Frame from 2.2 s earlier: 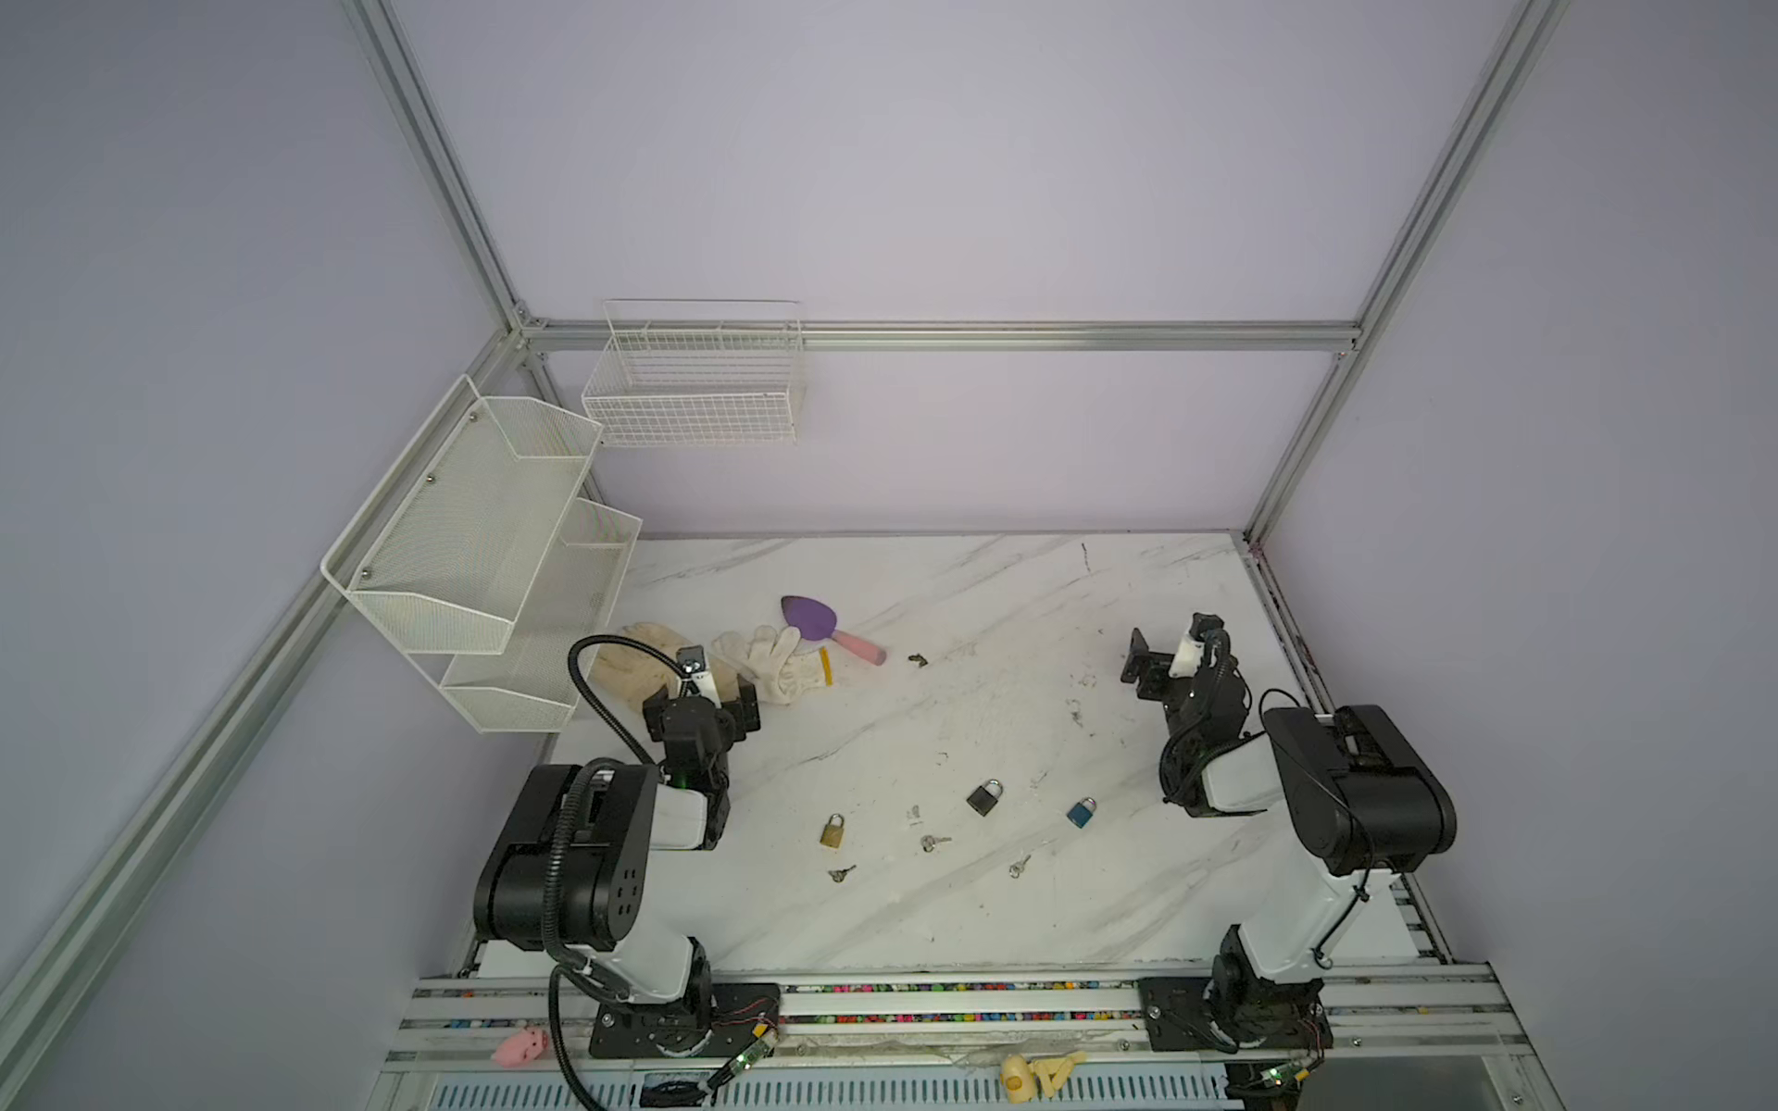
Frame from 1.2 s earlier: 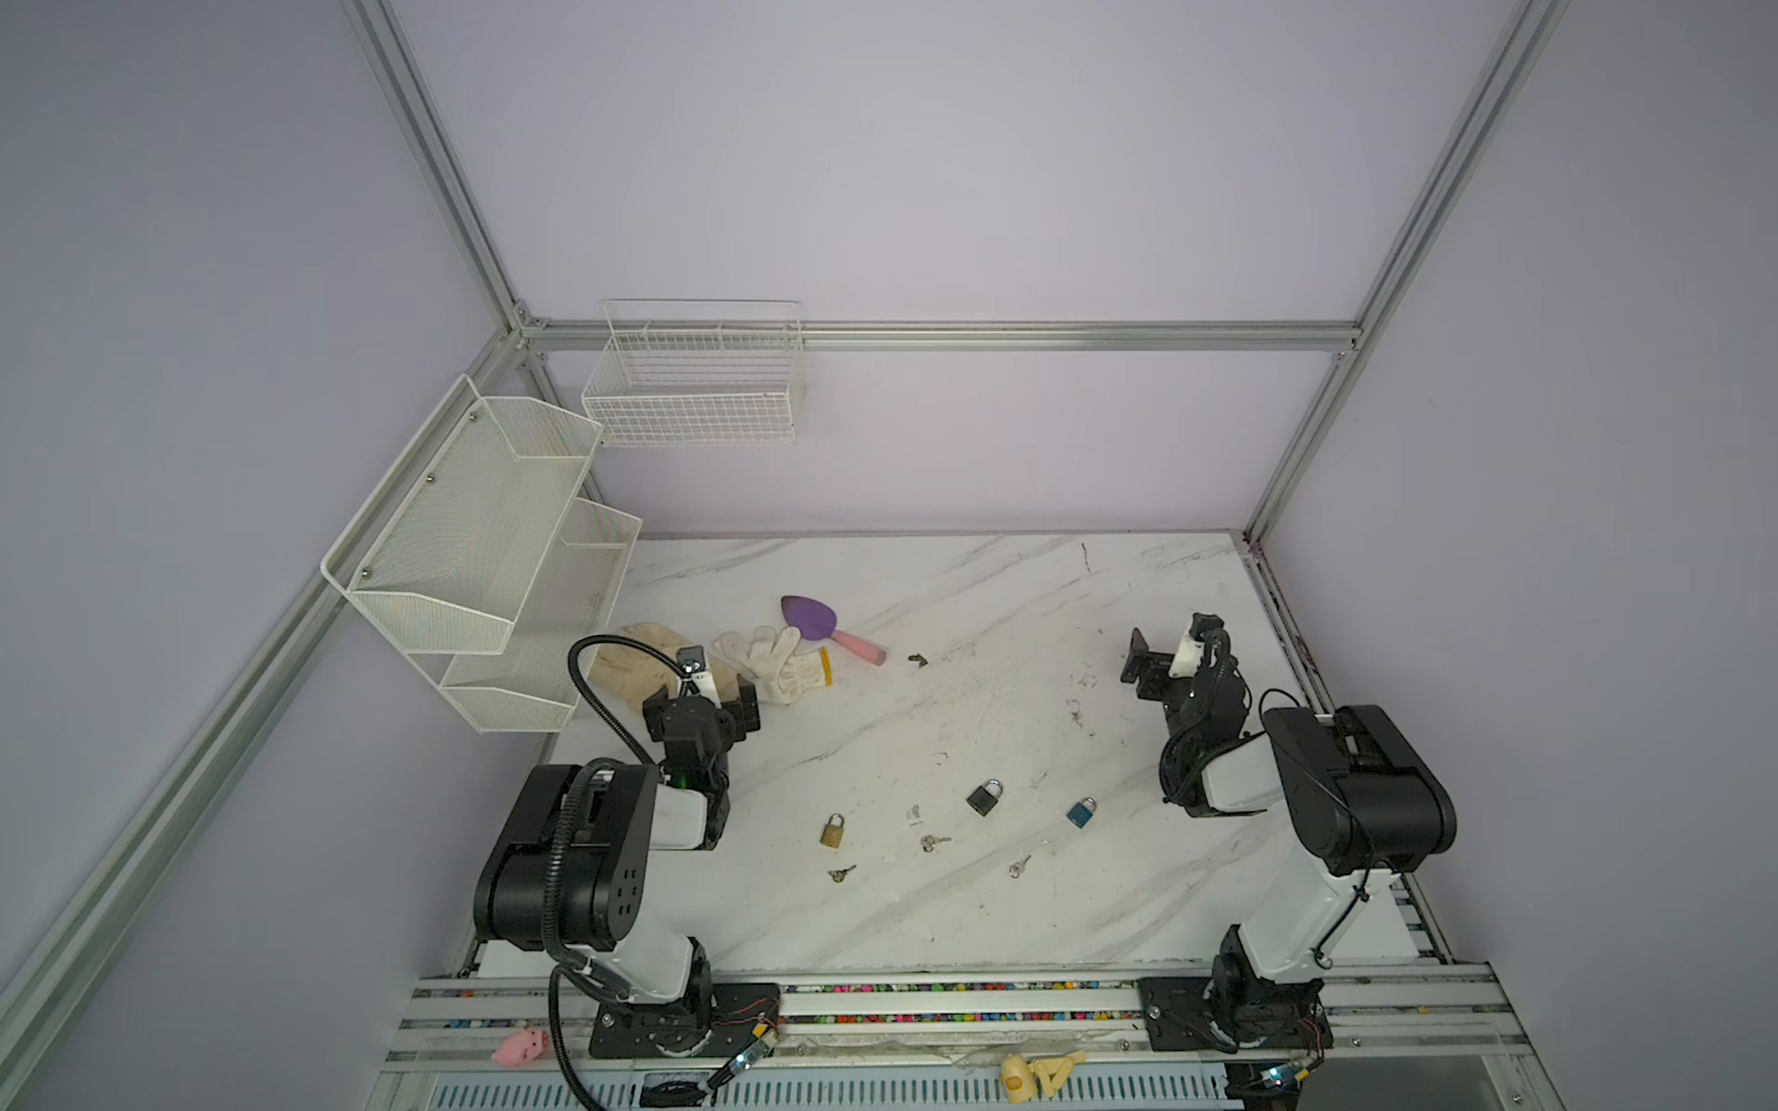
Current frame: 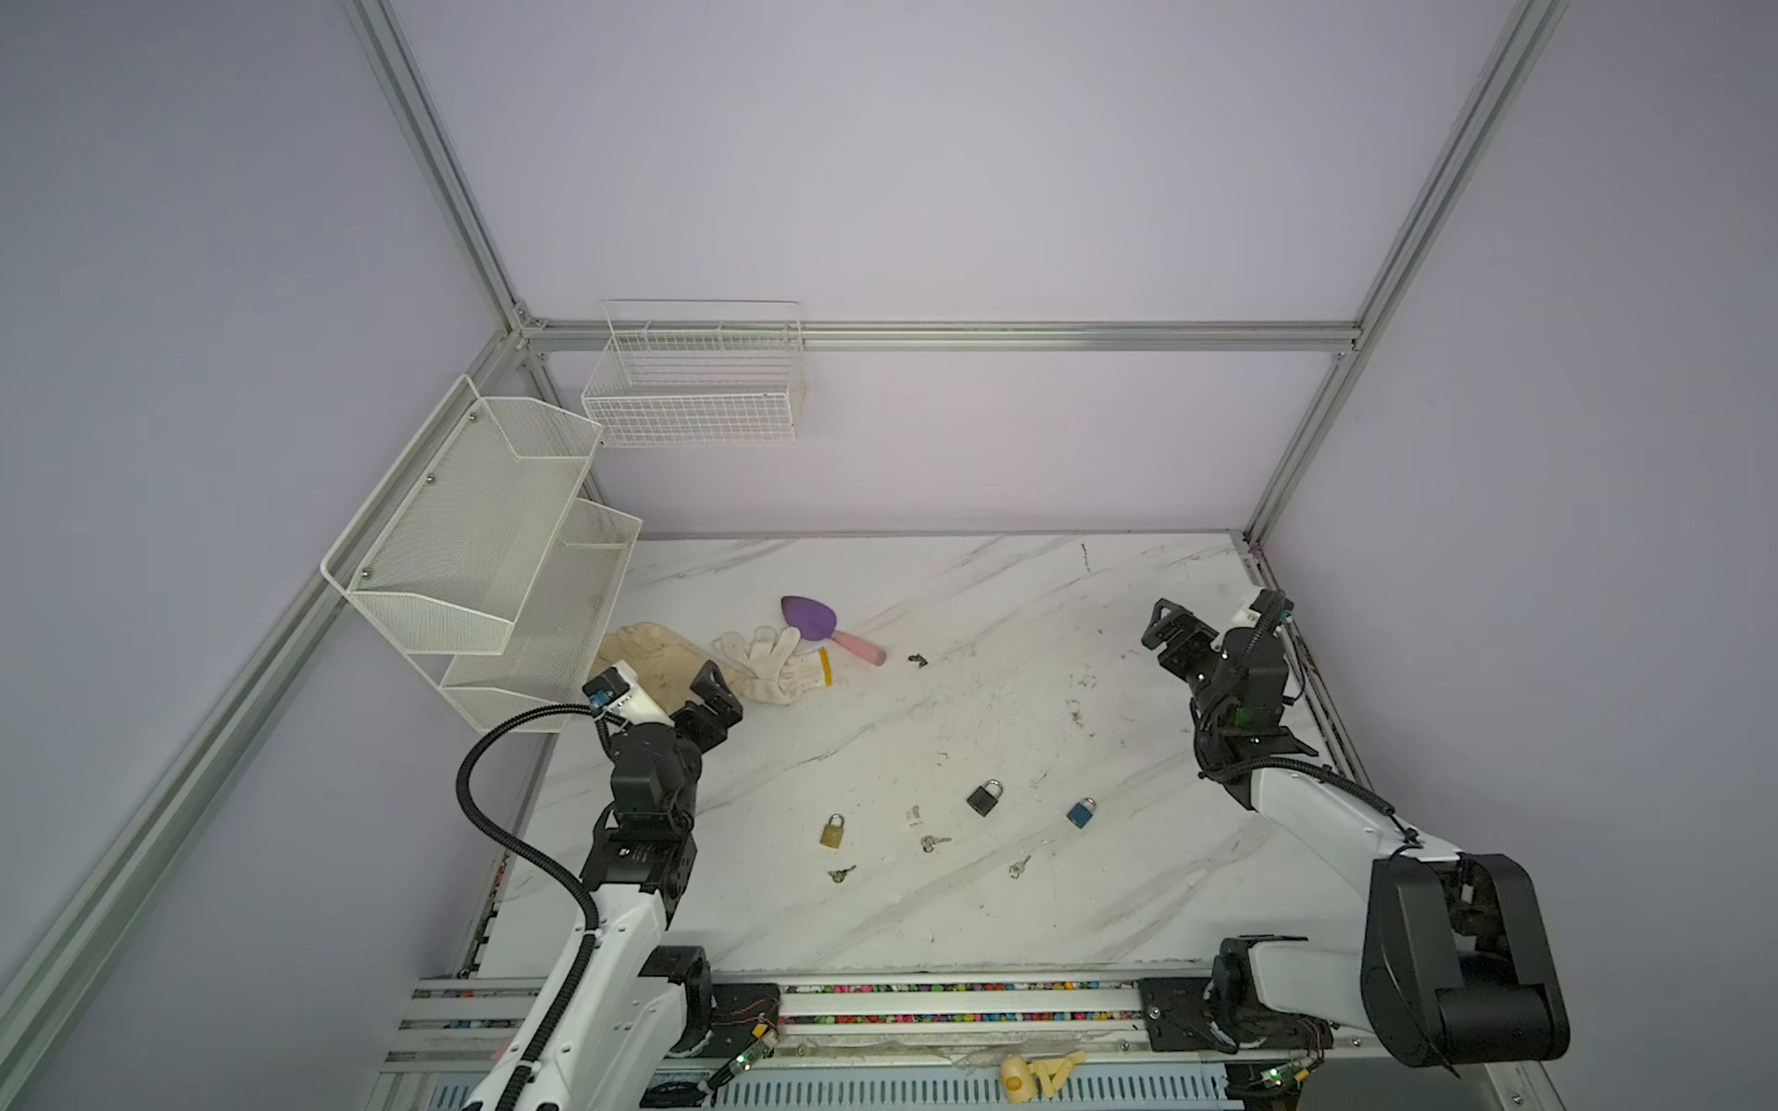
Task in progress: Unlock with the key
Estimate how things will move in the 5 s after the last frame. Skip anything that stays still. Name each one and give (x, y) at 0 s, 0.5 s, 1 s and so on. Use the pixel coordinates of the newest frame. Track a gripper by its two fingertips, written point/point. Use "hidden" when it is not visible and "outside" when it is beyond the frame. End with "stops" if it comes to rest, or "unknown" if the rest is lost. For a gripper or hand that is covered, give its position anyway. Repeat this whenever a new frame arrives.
robot's left gripper: (653, 701)/(712, 664) (774, 730)/(826, 706) (847, 771)/(905, 765) (872, 802)/(935, 805) (872, 799)/(935, 802) (871, 800)/(933, 802) (870, 799)/(933, 801) (870, 800)/(933, 803) (870, 802)/(933, 804) (879, 793)/(938, 787) (882, 750)/(927, 724)
robot's right gripper: (1162, 602)/(1212, 636) (1067, 626)/(1122, 651) (1012, 714)/(1065, 729) (994, 834)/(1032, 841) (997, 871)/(1024, 873) (1012, 868)/(1033, 869) (1007, 860)/(1026, 860) (1012, 861)/(1022, 861) (1016, 862)/(1019, 862) (1006, 830)/(1009, 830) (960, 746)/(963, 745)

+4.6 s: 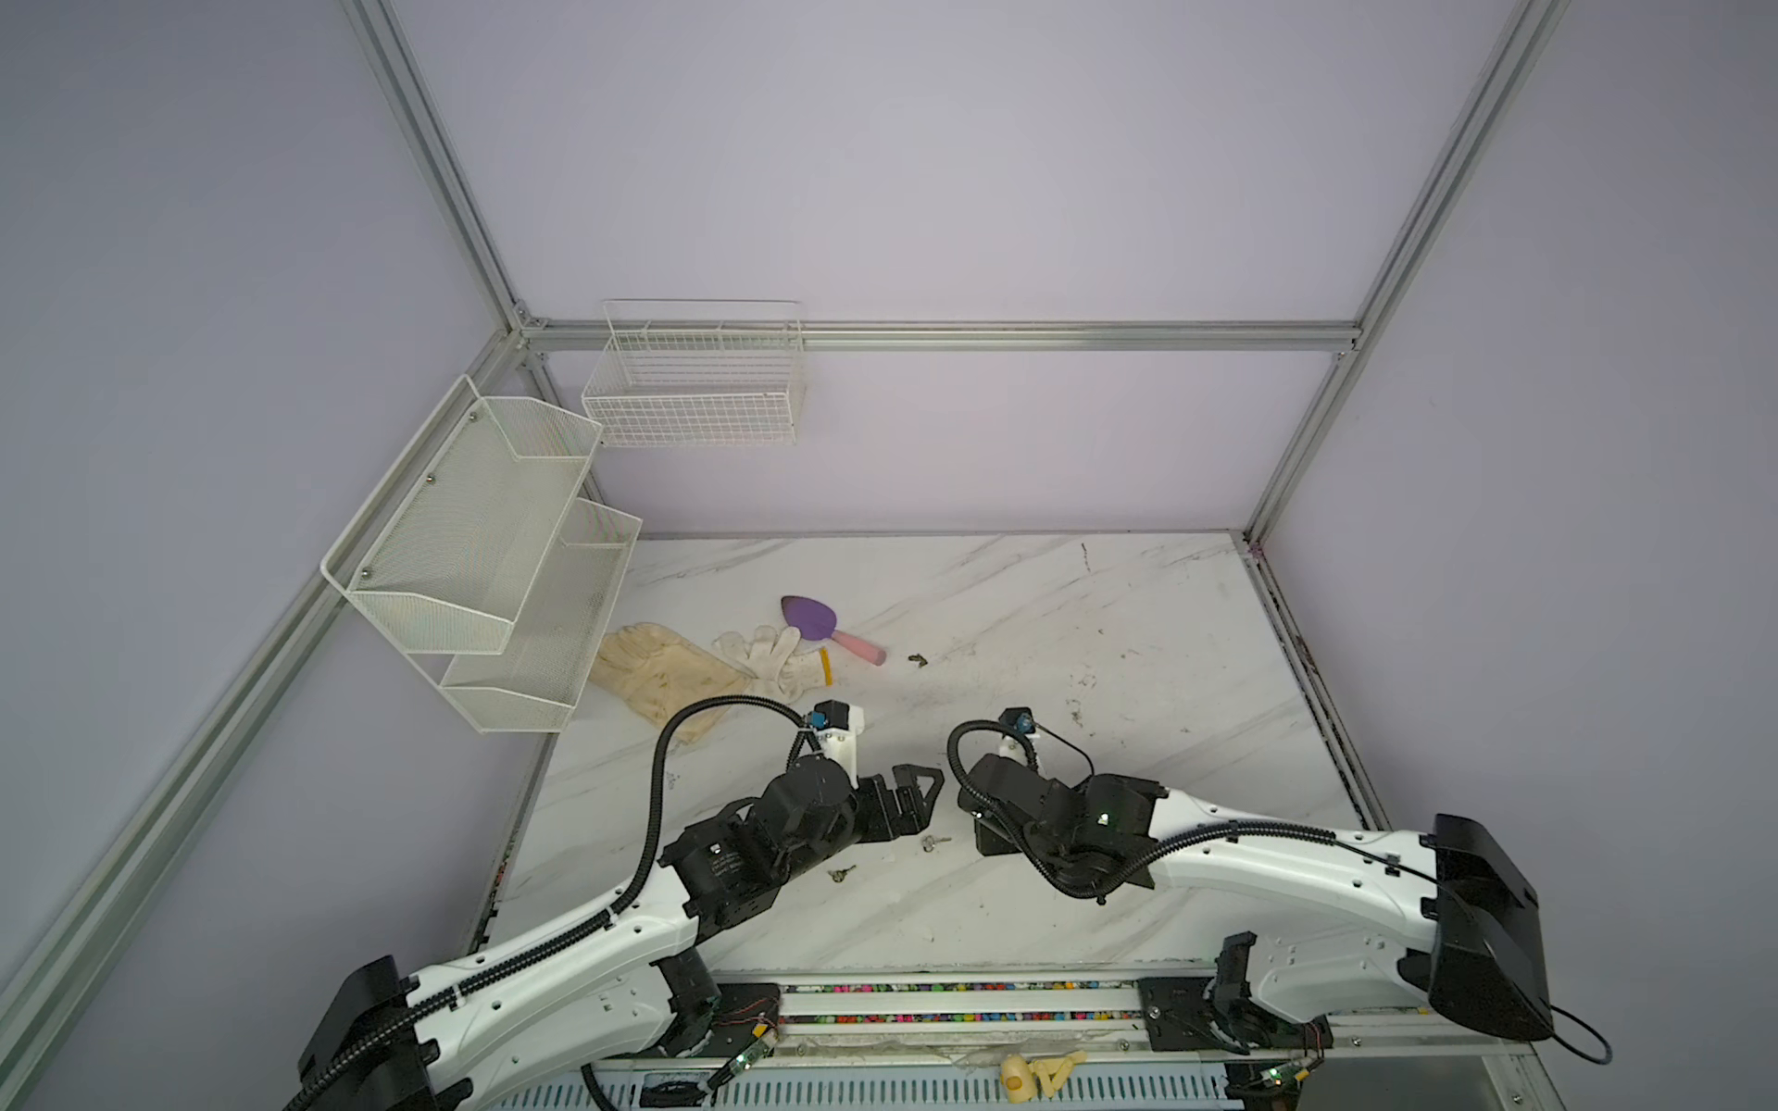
small silver key: hidden hidden (925, 686) (922, 684) (911, 685) (906, 679) (908, 656) (910, 628) (942, 621) (1001, 634) (1006, 637)
robot's left gripper: (882, 785)/(940, 776) (880, 734)/(917, 704) (873, 693)/(896, 669) (886, 661)/(906, 647) (904, 664)/(918, 654) (913, 665)/(921, 660) (916, 664)/(917, 663) (909, 627)/(910, 627) (955, 597)/(955, 598) (1009, 612)/(1010, 612) (1019, 615)/(1020, 616)
robot's right gripper: (994, 803)/(996, 803) (948, 728)/(950, 727) (922, 687)/(924, 685) (926, 696)/(928, 694) (915, 700)/(916, 698) (908, 696)/(909, 694) (905, 693)/(906, 691) (909, 699)/(919, 675) (954, 667)/(967, 644) (1021, 647)/(1022, 640) (1022, 648)/(1020, 640)

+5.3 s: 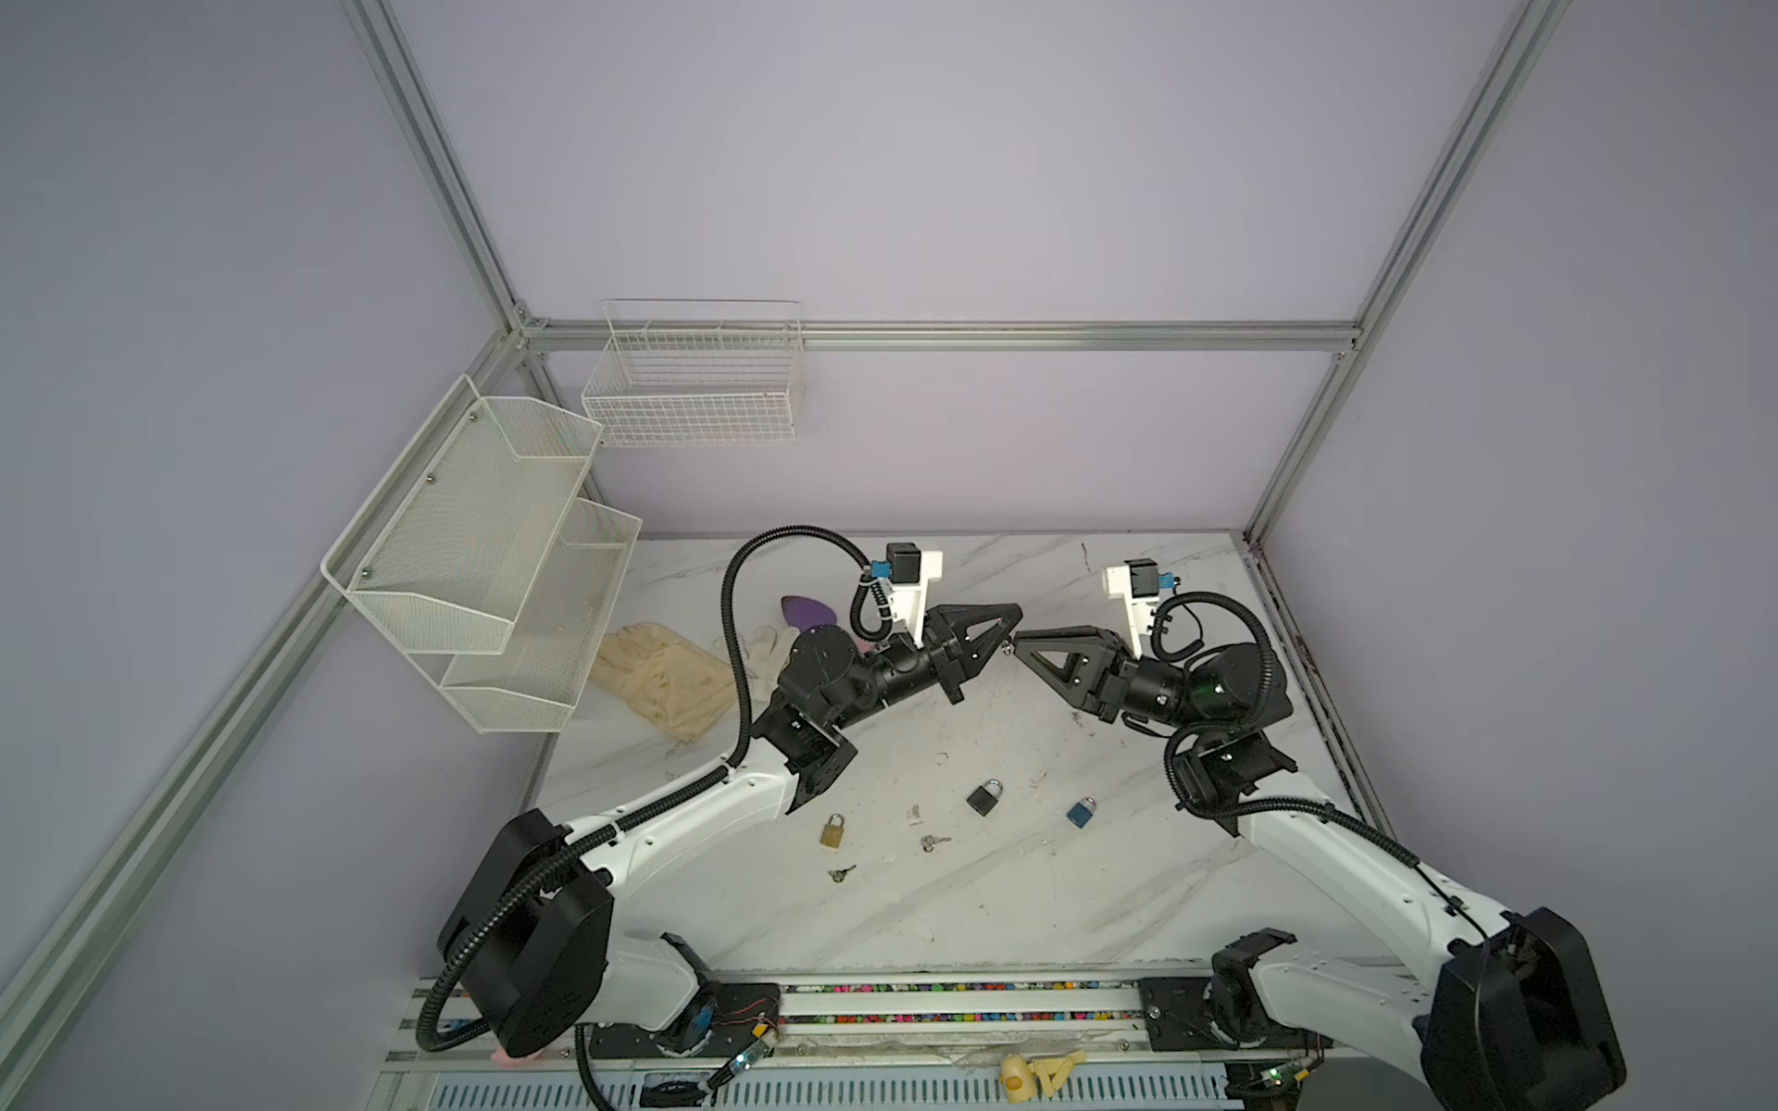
small silver key: (1008, 639) (1014, 636) (1017, 630) (1016, 630) (1011, 628) (1007, 633) (972, 628) (937, 623) (926, 635) stops
robot's left gripper: (1019, 612)/(1020, 612) (1025, 613)/(1026, 614) (1032, 607)/(1033, 608) (1030, 604)/(1031, 606) (1025, 604)/(1028, 607) (999, 589)/(1015, 603) (929, 585)/(944, 583) (872, 631)/(887, 630) (912, 650)/(922, 659) (927, 657)/(934, 668) (934, 642)/(939, 653)
robot's right gripper: (1018, 647)/(1017, 640) (1013, 645)/(1011, 639) (1009, 645)/(1007, 639) (1008, 639)/(1007, 636) (1005, 637)/(1005, 633) (1007, 641)/(1008, 638) (982, 614)/(984, 612) (930, 600)/(937, 599) (920, 631)/(924, 626) stops

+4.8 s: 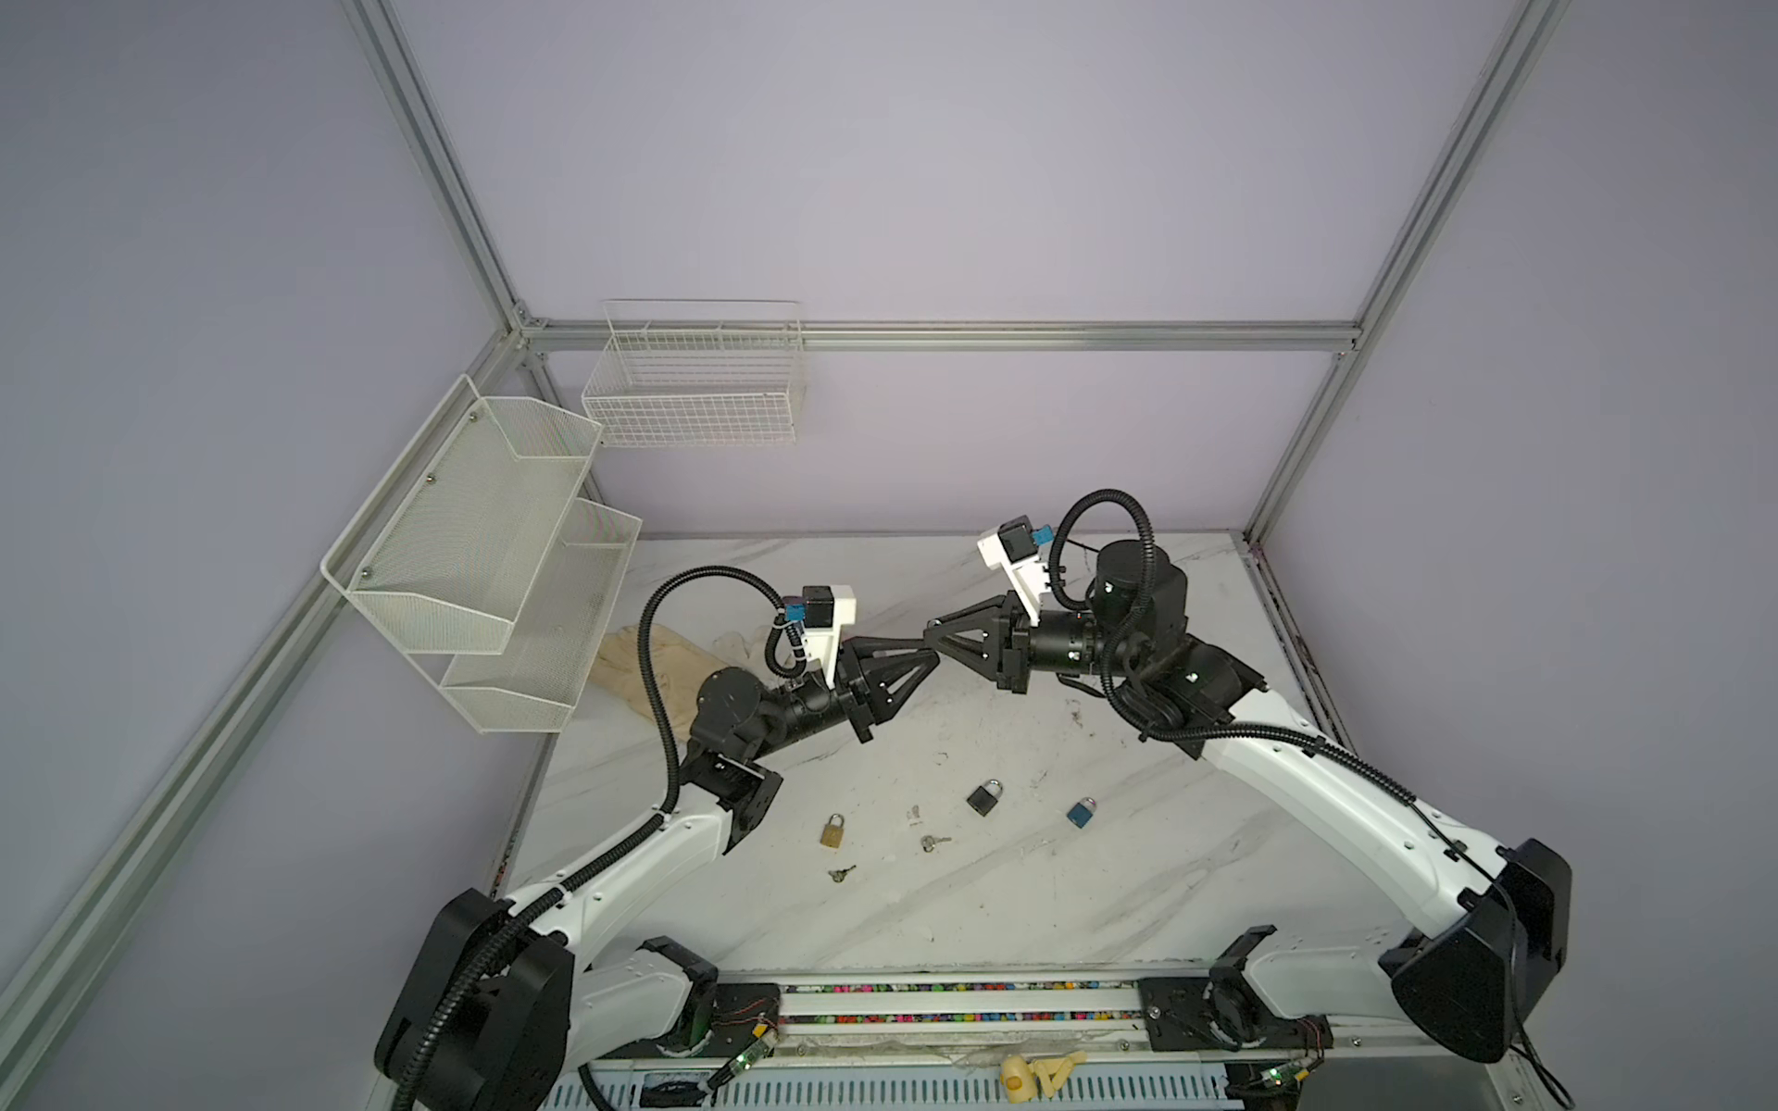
small silver key: (928, 644) (929, 645) (932, 648) (938, 651) (943, 653) (943, 653) (943, 653) (944, 653) (950, 649) (959, 639) (961, 617)
robot's left gripper: (931, 647)/(937, 658) (936, 644)/(939, 649) (937, 651)/(938, 652) (940, 657)/(940, 658) (942, 661)/(943, 663) (947, 659)/(947, 660) (947, 663)/(948, 664) (946, 663)/(947, 664) (946, 662)/(947, 664) (917, 607)/(930, 625) (938, 597)/(948, 601)
robot's right gripper: (926, 636)/(929, 630) (926, 639)/(929, 633) (929, 639)/(931, 634) (936, 642)/(939, 636) (951, 624)/(957, 611) (942, 643)/(947, 630) (940, 649)/(945, 638) (941, 642)/(944, 636) (942, 641)/(943, 638) (966, 628)/(967, 626) (969, 605)/(970, 604)

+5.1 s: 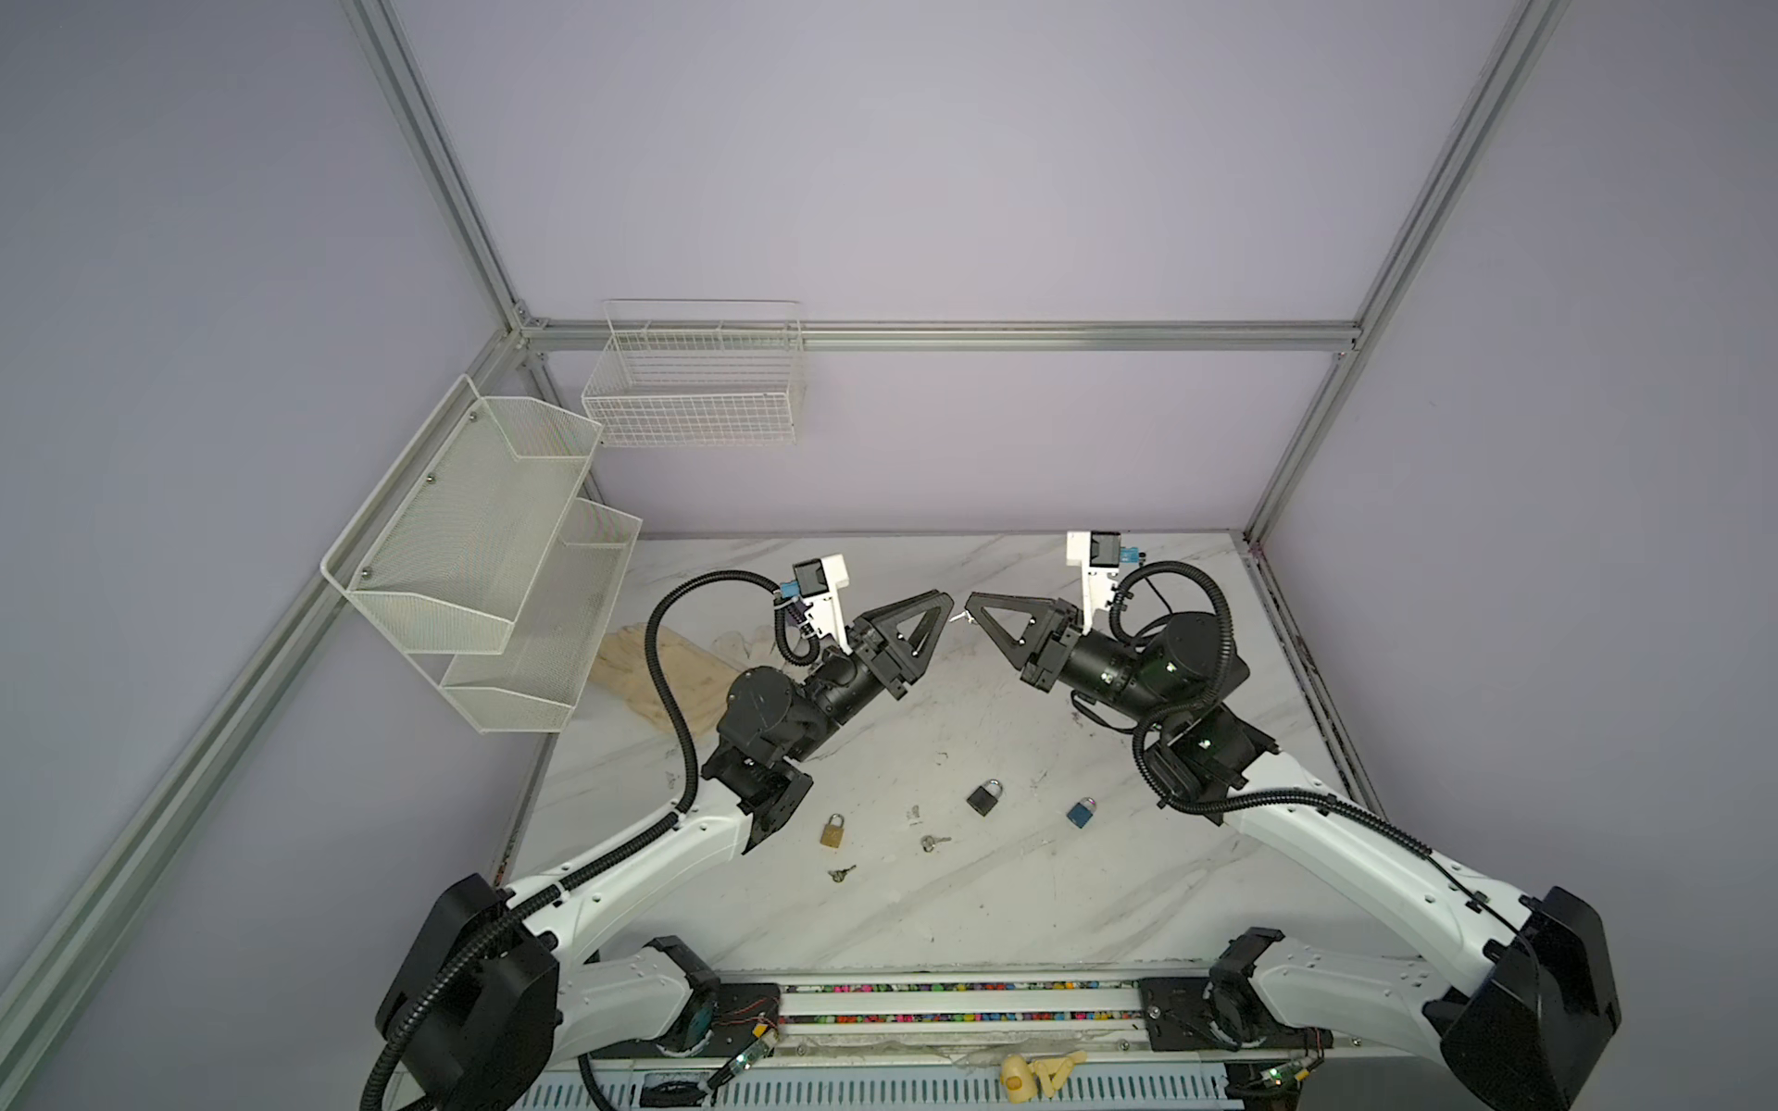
robot's left gripper: (939, 595)/(949, 599) (952, 595)/(957, 597) (957, 596)/(961, 597) (960, 596)/(963, 597) (960, 599)/(961, 600) (956, 618)/(957, 618) (970, 634)/(971, 635) stops
robot's right gripper: (971, 601)/(971, 600) (977, 587)/(978, 587) (974, 586)/(975, 586) (972, 587)/(973, 587) (971, 592)/(975, 591) (991, 610)/(997, 600) (980, 648)/(982, 639) (976, 654)/(978, 647) stops

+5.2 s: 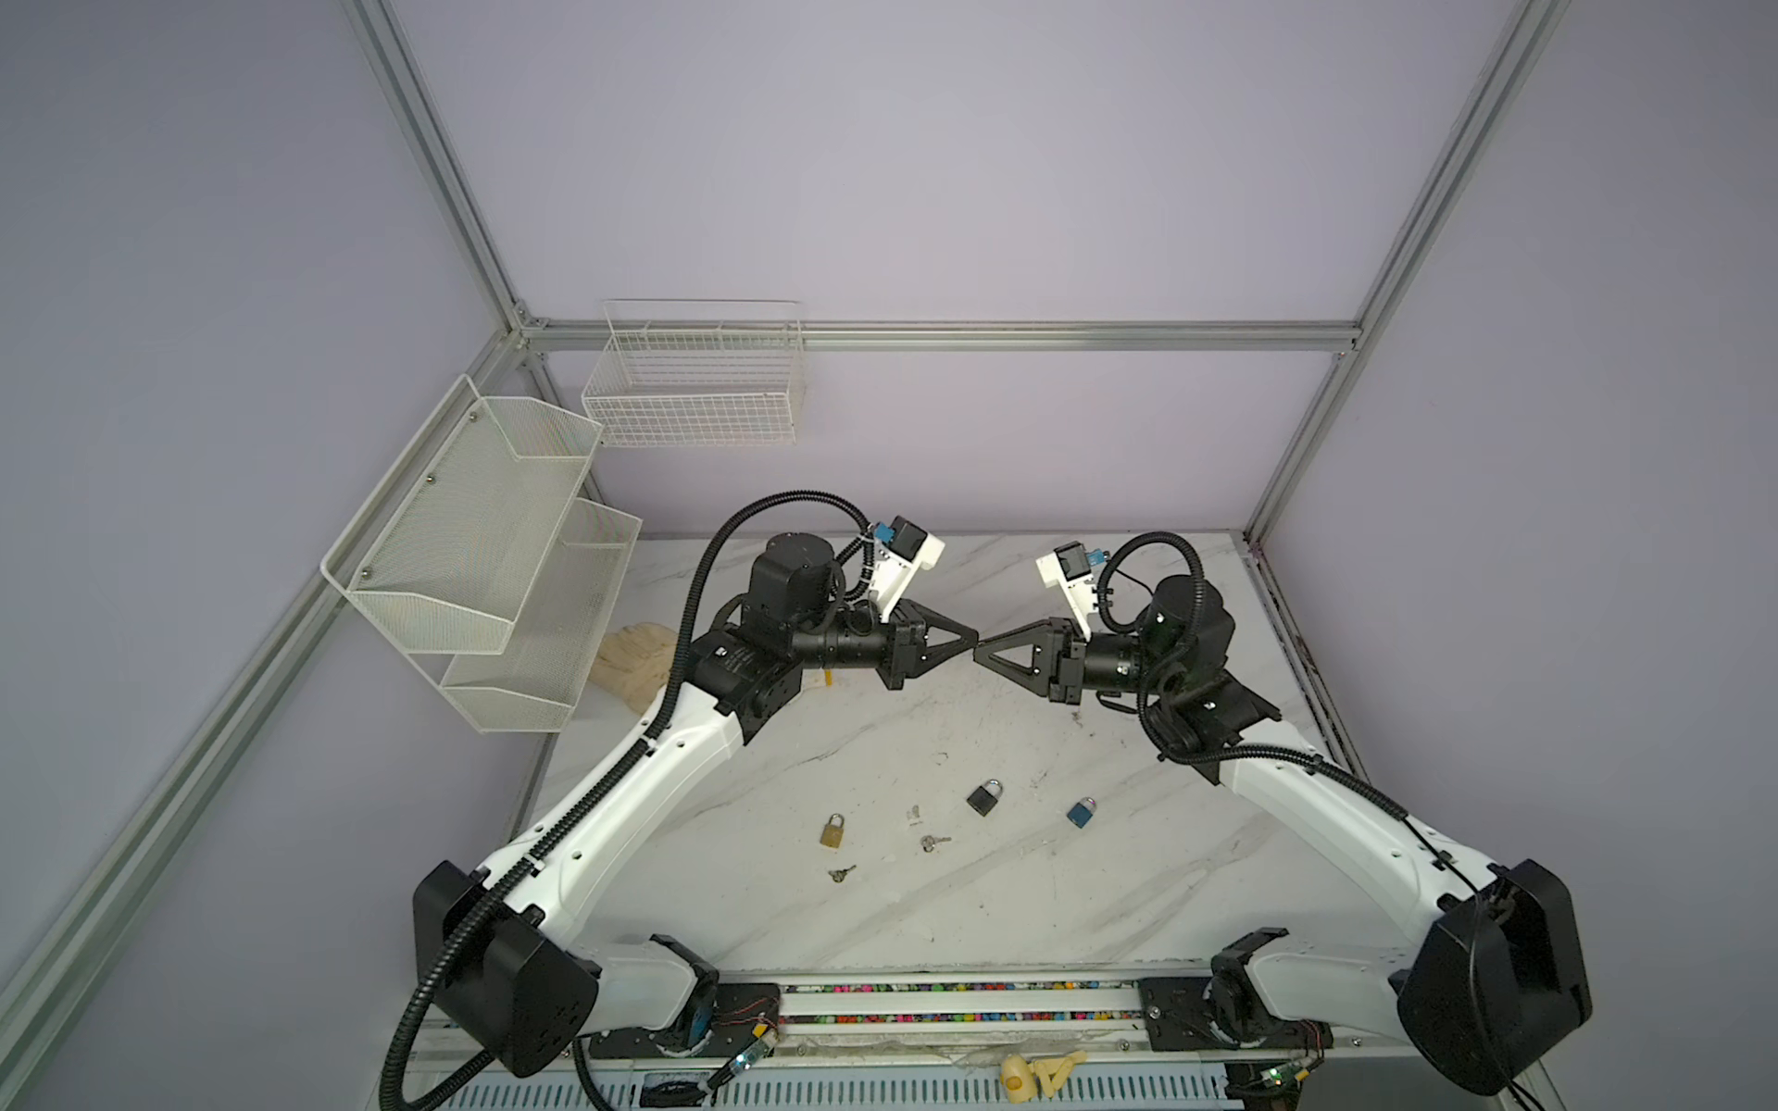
small silver key: (978, 642) (978, 642) (978, 642) (992, 636) (1064, 608) hidden hidden hidden hidden hidden hidden
robot's left gripper: (977, 637)/(977, 638) (976, 638)/(977, 639) (976, 636)/(977, 637) (976, 635)/(977, 636) (962, 595)/(989, 608) (1044, 758)/(1082, 777) (1078, 771)/(1114, 798) (1072, 799)/(1096, 819) stops
robot's right gripper: (977, 654)/(977, 650) (977, 654)/(977, 652) (977, 654)/(977, 652) (977, 653)/(977, 652) (1056, 615)/(1057, 615) (1134, 653)/(1136, 655) (1151, 665)/(1153, 667) stops

